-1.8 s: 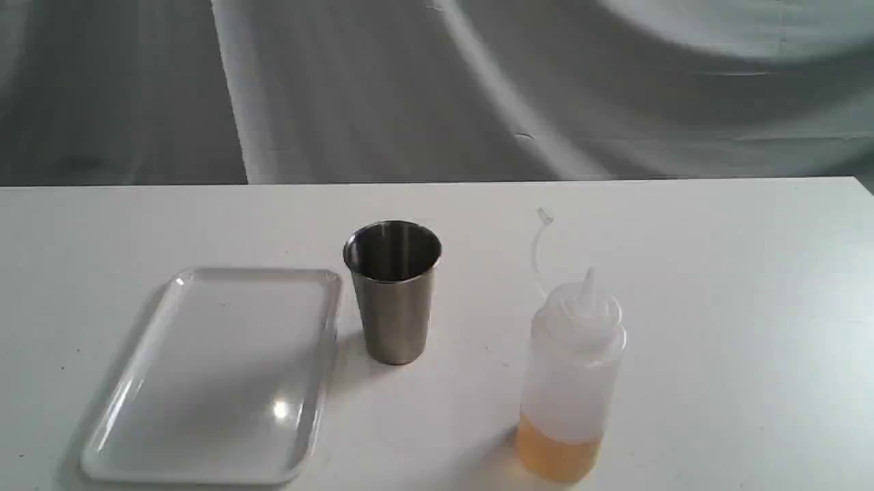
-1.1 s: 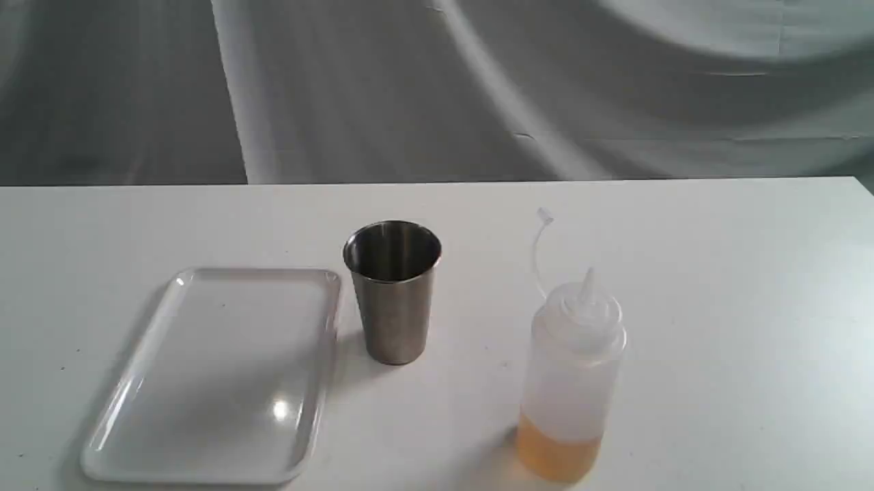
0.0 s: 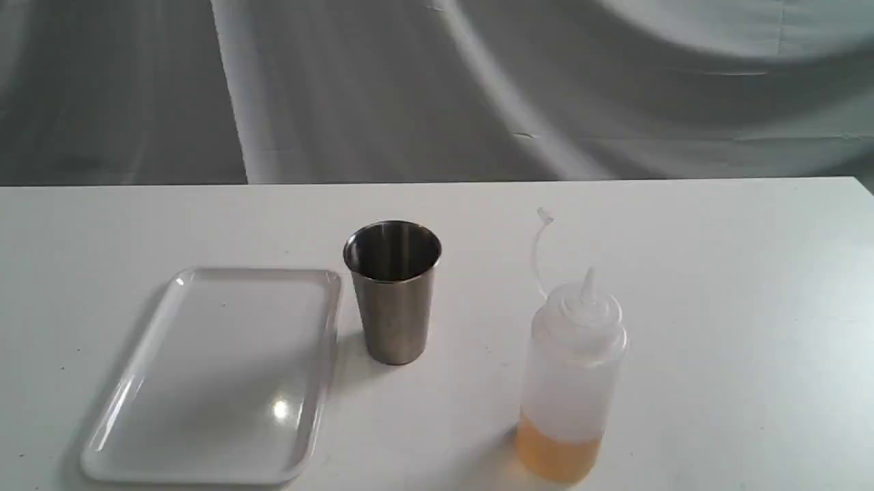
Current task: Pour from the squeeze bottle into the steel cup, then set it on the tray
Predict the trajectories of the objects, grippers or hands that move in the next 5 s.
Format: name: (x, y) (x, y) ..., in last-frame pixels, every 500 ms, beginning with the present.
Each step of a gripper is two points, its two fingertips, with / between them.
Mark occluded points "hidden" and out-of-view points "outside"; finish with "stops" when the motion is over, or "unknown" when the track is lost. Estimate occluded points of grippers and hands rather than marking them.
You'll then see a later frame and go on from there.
robot's right gripper: outside outside outside (787, 257)/(787, 257) (673, 339)/(673, 339) (688, 411)/(688, 411) (664, 436)/(664, 436) (657, 431)/(657, 431) (664, 448)/(664, 448) (662, 446)/(662, 446) (655, 458)/(655, 458)

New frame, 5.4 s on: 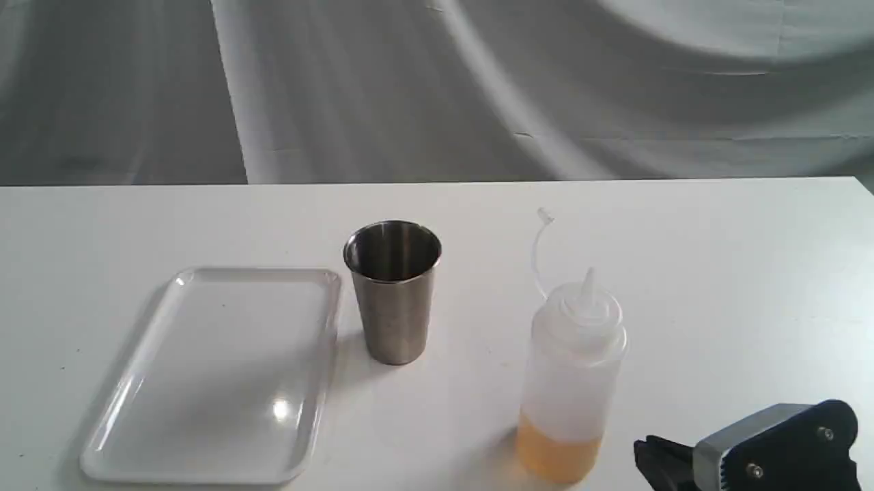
translucent squeeze bottle with amber liquid: (569, 383) (569, 383) (564, 378) (558, 372) (555, 368) (554, 364) (557, 363) (568, 282) (579, 201) (602, 136) (624, 106)
robot's right gripper: (646, 449)/(651, 447) (576, 490)/(659, 435) (524, 442)/(606, 399) (528, 408)/(614, 376) (508, 378)/(592, 351) (520, 380)/(603, 353) (526, 377)/(598, 354) (544, 333)/(620, 301) (499, 242)/(578, 202) (592, 170)/(677, 130) (587, 134)/(666, 95)

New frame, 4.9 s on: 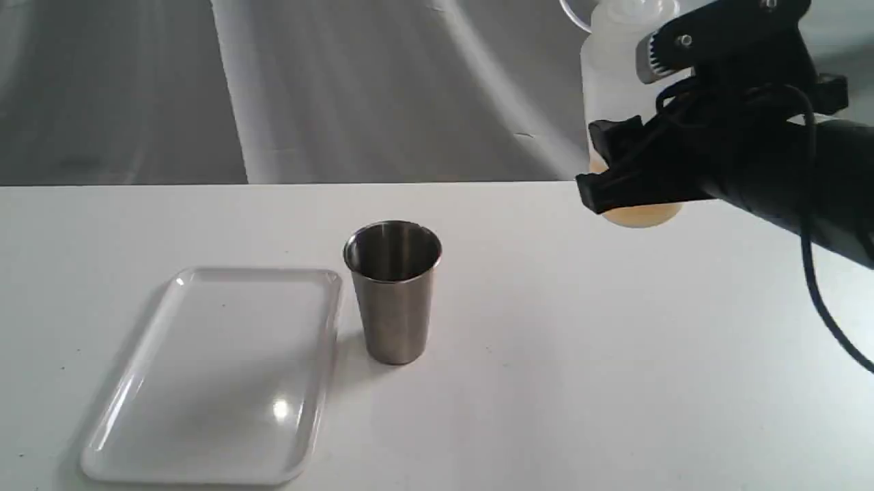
translucent squeeze bottle with amber liquid: (635, 102) (582, 119) (565, 144) (566, 161) (560, 172) (552, 187) (544, 194) (547, 194) (546, 186) (550, 169) (544, 142)
robot's right gripper: (598, 134)/(681, 98) (554, 154)/(623, 108) (514, 188)/(574, 138) (552, 174)/(611, 118) (544, 227)/(582, 159) (549, 238)/(579, 171) (532, 232)/(556, 164) (539, 228)/(553, 158) (545, 226)/(544, 155) (550, 219)/(544, 148) (545, 184)/(533, 112)

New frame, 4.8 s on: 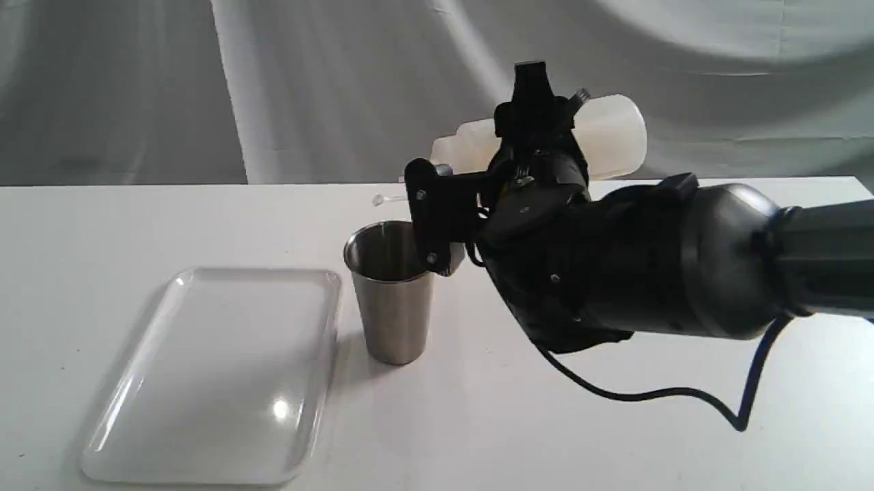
translucent squeeze bottle with amber liquid: (541, 145) (549, 138) (549, 136) (549, 135) (549, 135) (550, 135) (554, 133) (547, 135) stops
robot's right gripper: (536, 187)/(530, 114) (549, 183)/(531, 113) (551, 183)/(529, 113) (551, 183)/(529, 113) (552, 182)/(528, 114) (552, 182)/(528, 114) (557, 180)/(533, 111) (551, 181)/(525, 113) stops

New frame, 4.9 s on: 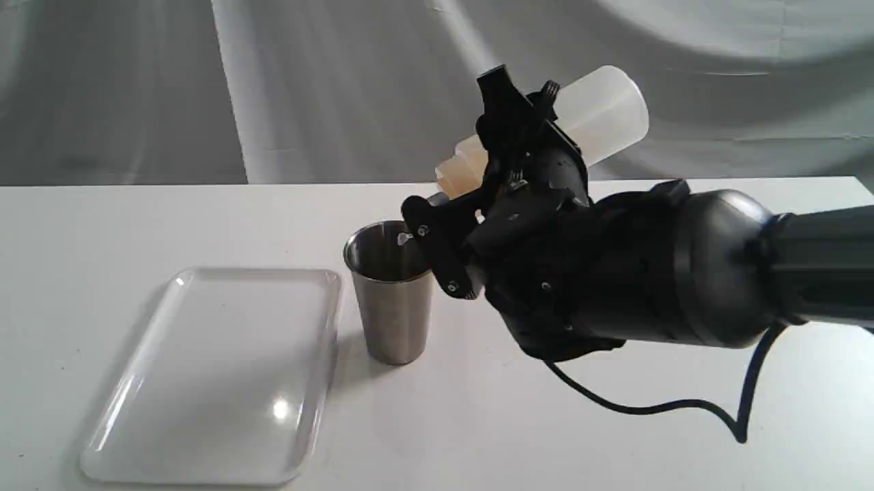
translucent squeeze bottle with amber liquid: (545, 135) (545, 135) (544, 140) (554, 158) (557, 169) (561, 139) (544, 104) (358, 61) (246, 138) (143, 215) (146, 275)
robot's right gripper: (549, 181)/(519, 114) (549, 181)/(519, 114) (542, 183)/(528, 112) (535, 189)/(549, 117) (526, 203)/(588, 161) (513, 146)/(589, 124) (484, 104)/(565, 83) (292, 71)/(371, 43) (133, 144)/(207, 99) (108, 237)/(176, 193) (115, 295)/(179, 251)

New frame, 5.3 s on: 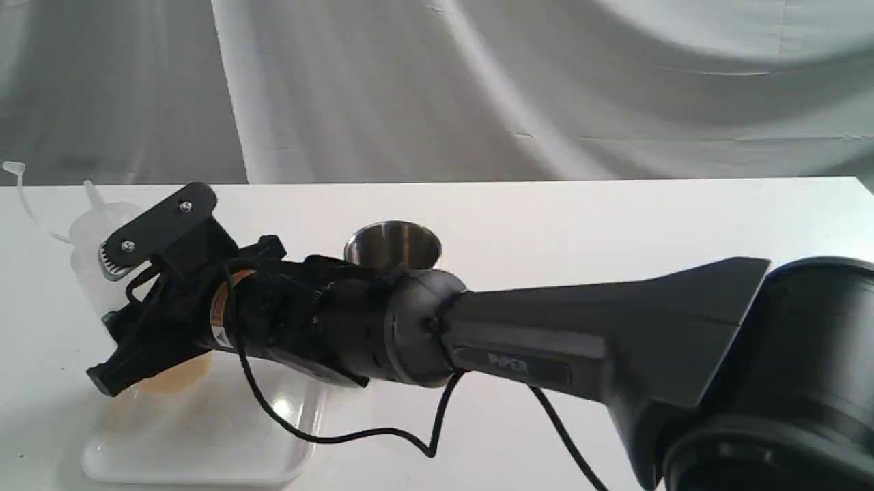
translucent squeeze bottle with amber liquid: (143, 297) (164, 304) (171, 313) stops
robot's right gripper: (112, 315)/(175, 270) (137, 323)/(197, 279) (145, 331)/(204, 287) (146, 331)/(205, 286) (132, 334)/(211, 275) (89, 239)/(182, 180) (139, 109)/(240, 45) (354, 128)/(429, 60) (587, 114)/(612, 91) (743, 183)/(743, 183) (783, 226)/(783, 226)

